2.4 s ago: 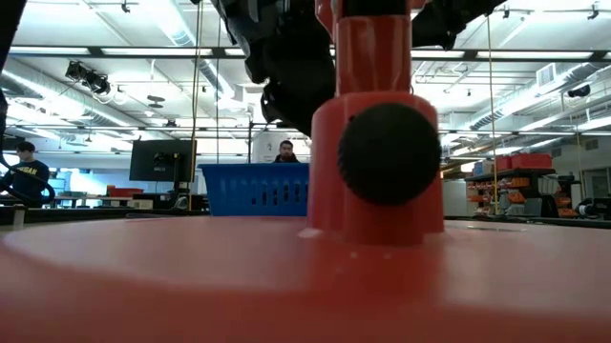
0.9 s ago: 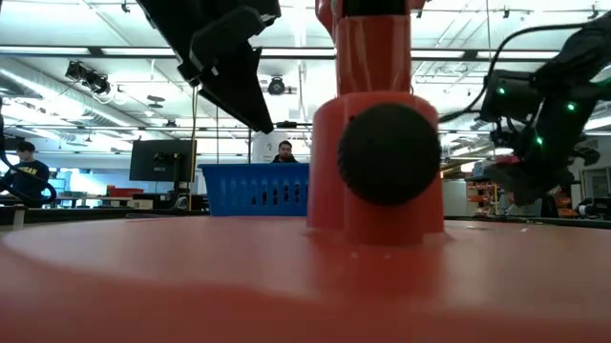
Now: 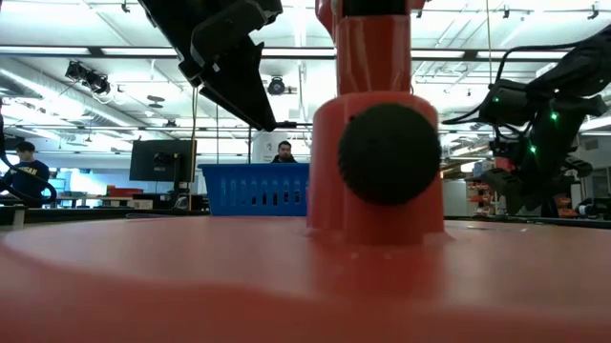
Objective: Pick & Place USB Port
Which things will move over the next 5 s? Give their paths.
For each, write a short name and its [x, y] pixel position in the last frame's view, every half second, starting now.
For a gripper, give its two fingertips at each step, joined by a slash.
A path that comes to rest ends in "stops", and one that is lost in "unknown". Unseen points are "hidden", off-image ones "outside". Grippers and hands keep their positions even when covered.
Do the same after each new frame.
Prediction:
black USB cable: [496, 219] [496, 219] [496, 218] hidden hidden hidden hidden hidden hidden hidden [285, 81]
robot's left gripper: [264, 126]/[274, 126] [268, 124]/[278, 123] [268, 123]/[279, 123] [284, 115]/[296, 113] [316, 81]/[334, 75] [348, 18]/[369, 4] outside outside outside outside [311, 62]/[312, 61]
robot's right gripper: [508, 213]/[526, 209] [513, 224]/[530, 220] [516, 219]/[517, 219] [485, 198]/[486, 198] [414, 120]/[414, 120] [399, 36]/[399, 37] outside outside outside [412, 21]/[409, 31] [410, 28]/[408, 38]

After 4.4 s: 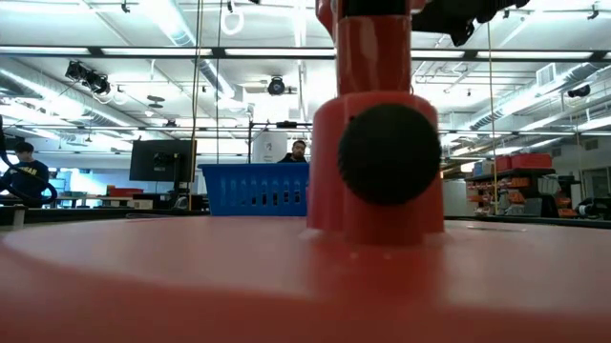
black USB cable: hidden [285, 74] [285, 109] hidden hidden hidden hidden hidden hidden hidden hidden
robot's left gripper: outside [310, 54]/[311, 52] [313, 88]/[314, 86] [318, 101]/[324, 85] [336, 88]/[348, 54] [370, 40]/[379, 1] [362, 50]/[370, 15] [361, 50]/[368, 15] stops
robot's right gripper: [414, 17]/[410, 27] [411, 27]/[408, 37] [410, 31]/[408, 40] [410, 32]/[408, 41] [410, 32]/[408, 41] [471, 72]/[463, 85] [582, 119]/[569, 129] outside outside outside outside

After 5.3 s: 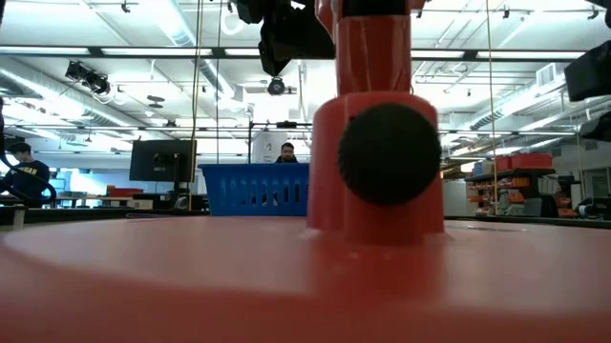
robot's left gripper: [360, 53]/[369, 20] [360, 53]/[369, 20] [360, 53]/[369, 20] [360, 57]/[370, 26] [360, 59]/[371, 30] [368, 53]/[381, 32] outside outside outside [314, 60]/[316, 57] [317, 121]/[320, 118]
robot's right gripper: outside outside outside outside [494, 97]/[494, 97] outside outside outside outside outside outside/[418, 7]

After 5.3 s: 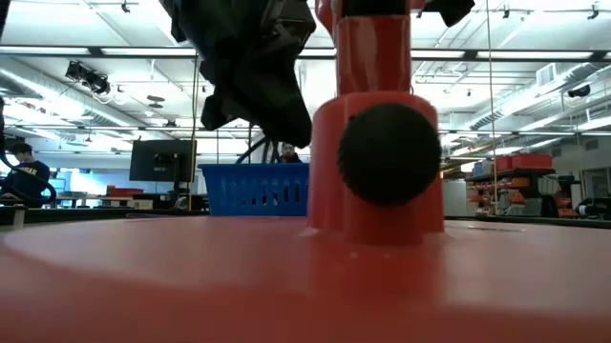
black coiled cable: [310, 148] [362, 158] [376, 162] [381, 164] stops
purple coiled cable: [160, 217] [160, 217] [160, 217] [160, 217] [160, 217] [160, 217] [160, 217] [162, 217] [186, 189] [271, 73] [304, 10]
robot's left gripper: [308, 138]/[311, 134] [316, 141]/[331, 121] [354, 112]/[374, 77] [256, 144]/[271, 142] [179, 166]/[185, 175] [169, 209]/[175, 215] [172, 212]/[179, 216] [163, 226]/[170, 230] [181, 223]/[182, 223] [277, 52]/[278, 51] outside
robot's right gripper: outside/[417, 7] outside/[417, 6] outside/[417, 6] [429, 5]/[421, 14] [429, 2]/[421, 12] outside/[423, 10] outside/[423, 10] outside/[424, 9] [428, 5]/[421, 15] outside outside

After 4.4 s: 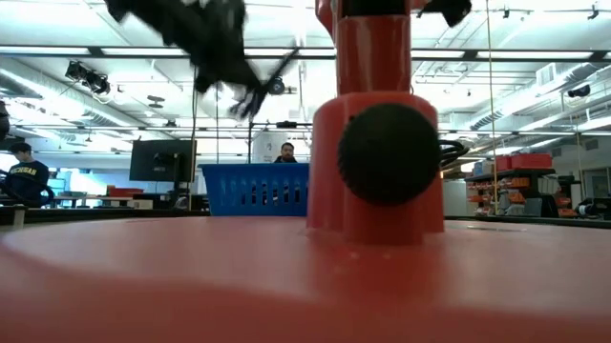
purple coiled cable: [264, 86] [297, 22] [313, 8] [313, 10] [327, 34] [339, 45] [344, 73] [336, 101] [334, 118] hidden hidden
robot's left gripper: [265, 93]/[265, 92] outside outside outside outside [299, 11]/[302, 0] [282, 43]/[286, 36] [282, 44]/[286, 37] [282, 44]/[286, 38] [282, 44]/[286, 38] [245, 107]/[250, 107]
robot's right gripper: [415, 1]/[410, 10] outside outside outside [326, 6]/[326, 7] [349, 75]/[349, 75] [350, 95]/[350, 96] [334, 132]/[334, 132] [335, 149]/[335, 150] [331, 140]/[330, 148] [324, 102]/[320, 115]

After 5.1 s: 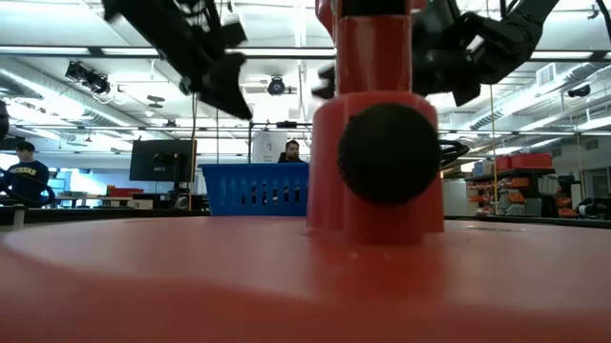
purple coiled cable: hidden hidden hidden hidden hidden hidden hidden hidden [286, 155] [305, 109] [324, 79]
robot's left gripper: [246, 117]/[251, 118] [249, 179]/[252, 182] [268, 197]/[264, 202] [275, 199]/[271, 204] [277, 216]/[273, 221] [285, 213]/[281, 219] [287, 221]/[285, 225] [284, 210]/[284, 210] [279, 133]/[279, 133] [299, 79]/[299, 79] [332, 31]/[332, 31]
robot's right gripper: [326, 75]/[319, 91] outside/[354, 8] outside/[361, 19] outside/[366, 17] outside/[364, 17] [381, 0]/[363, 18] [380, 1]/[362, 19] [378, 2]/[361, 20] [367, 20]/[353, 37] [357, 24]/[344, 39] [367, 11]/[353, 27]

